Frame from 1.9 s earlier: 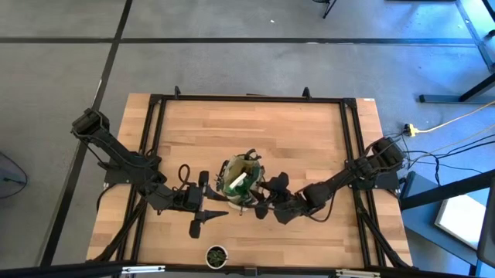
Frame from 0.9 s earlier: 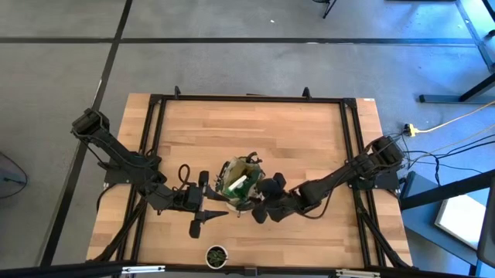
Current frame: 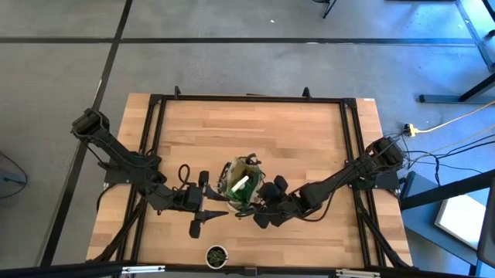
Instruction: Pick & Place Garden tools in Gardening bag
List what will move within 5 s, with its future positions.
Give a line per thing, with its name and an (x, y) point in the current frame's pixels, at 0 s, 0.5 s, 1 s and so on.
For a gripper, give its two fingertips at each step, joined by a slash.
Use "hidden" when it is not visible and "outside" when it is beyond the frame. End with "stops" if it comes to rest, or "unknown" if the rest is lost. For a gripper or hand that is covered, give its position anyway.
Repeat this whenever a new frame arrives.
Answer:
green and white spray bottle: (242, 188) (241, 188) (241, 188) (241, 188) (241, 188) (241, 188) (241, 188) (239, 189) (235, 190) stops
robot's right gripper: (251, 204)/(258, 193) (252, 205)/(258, 194) (257, 209)/(263, 197) (271, 197)/(273, 193) (274, 185)/(274, 185) (270, 187)/(270, 187) (266, 190)/(266, 190) (264, 189)/(264, 189) (260, 191)/(260, 191) stops

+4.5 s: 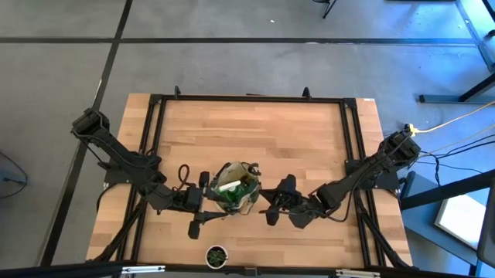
robot's left gripper: (230, 203)/(228, 214) (230, 203)/(228, 214) (226, 201)/(225, 212) (200, 188)/(202, 194) (207, 189)/(207, 189) (215, 197)/(215, 197) (223, 201)/(223, 201) (223, 205)/(223, 205) (220, 204)/(220, 204) (216, 202)/(216, 202) (210, 194)/(210, 194)
robot's right gripper: (260, 191)/(260, 191) (257, 193)/(258, 192) (259, 221)/(260, 213) (271, 206)/(273, 204) (263, 202)/(263, 202) (261, 189)/(261, 189) (257, 185)/(257, 185) (256, 185)/(256, 185) (256, 187)/(256, 187) (259, 191)/(259, 191) (270, 198)/(270, 198)

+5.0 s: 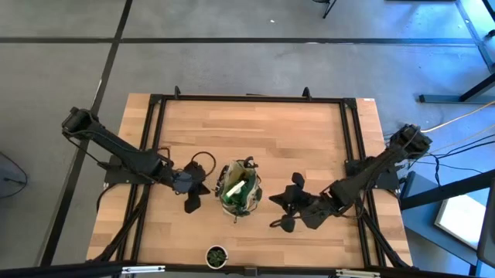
robot's left gripper: (210, 194)/(210, 194) (204, 187)/(204, 187) (208, 188)/(208, 188) (199, 190)/(199, 190) (196, 180)/(196, 180) (201, 173)/(201, 173) (202, 166)/(202, 166) (203, 156)/(203, 156) (203, 163)/(203, 163) (200, 166)/(200, 166) (195, 167)/(195, 167)
robot's right gripper: (270, 198)/(270, 198) (271, 191)/(271, 191) (276, 185)/(276, 185) (298, 181)/(298, 181) (297, 176)/(297, 176) (303, 166)/(303, 166) (307, 162)/(307, 162) (307, 157)/(307, 157) stops

